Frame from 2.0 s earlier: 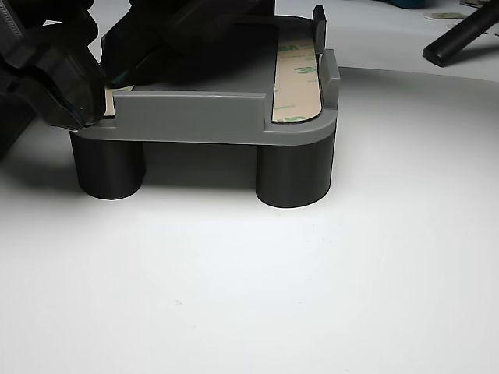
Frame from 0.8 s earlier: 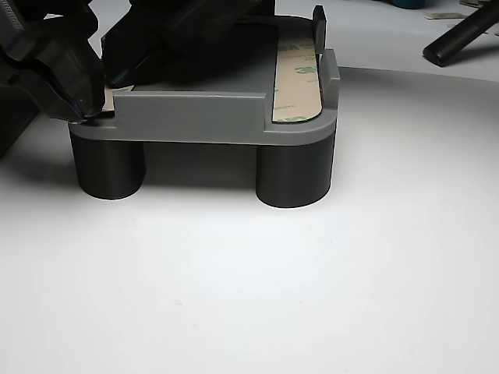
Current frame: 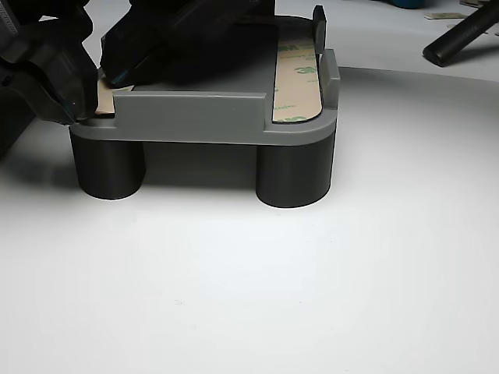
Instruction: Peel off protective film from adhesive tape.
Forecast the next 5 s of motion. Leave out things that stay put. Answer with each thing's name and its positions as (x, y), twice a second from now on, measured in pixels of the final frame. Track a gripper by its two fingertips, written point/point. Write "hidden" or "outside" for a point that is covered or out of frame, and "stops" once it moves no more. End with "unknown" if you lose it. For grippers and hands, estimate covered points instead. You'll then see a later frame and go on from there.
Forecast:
left gripper: (76, 122)/(88, 114) (81, 122)/(93, 113) (85, 121)/(97, 113) (89, 121)/(100, 112) (90, 120)/(101, 112) (92, 120)/(103, 111) (94, 116)/(105, 107) (94, 115)/(105, 106) (90, 119)/(101, 110) (87, 123)/(97, 114) (86, 123)/(97, 114)

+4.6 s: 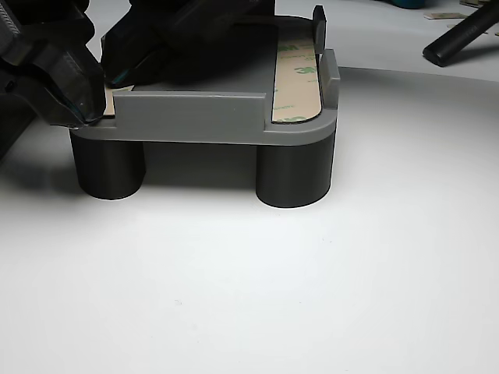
left gripper: (86, 124)/(97, 115) (86, 122)/(98, 114) (87, 121)/(98, 113) (87, 120)/(99, 111) (85, 120)/(97, 111) (83, 119)/(95, 111) (83, 116)/(95, 108) (83, 114)/(95, 105) (84, 111)/(96, 102) stops

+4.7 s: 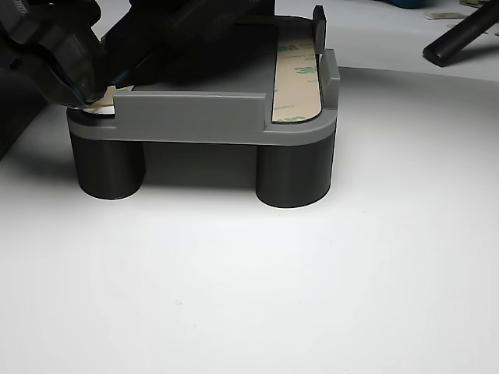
left gripper: (87, 105)/(98, 97) (85, 110)/(97, 102) (84, 115)/(96, 106) (87, 117)/(99, 108) (90, 118)/(101, 110) (86, 118)/(97, 110) (82, 118)/(94, 110) (81, 119)/(93, 110) (85, 119)/(97, 111) (78, 122)/(89, 113) outside

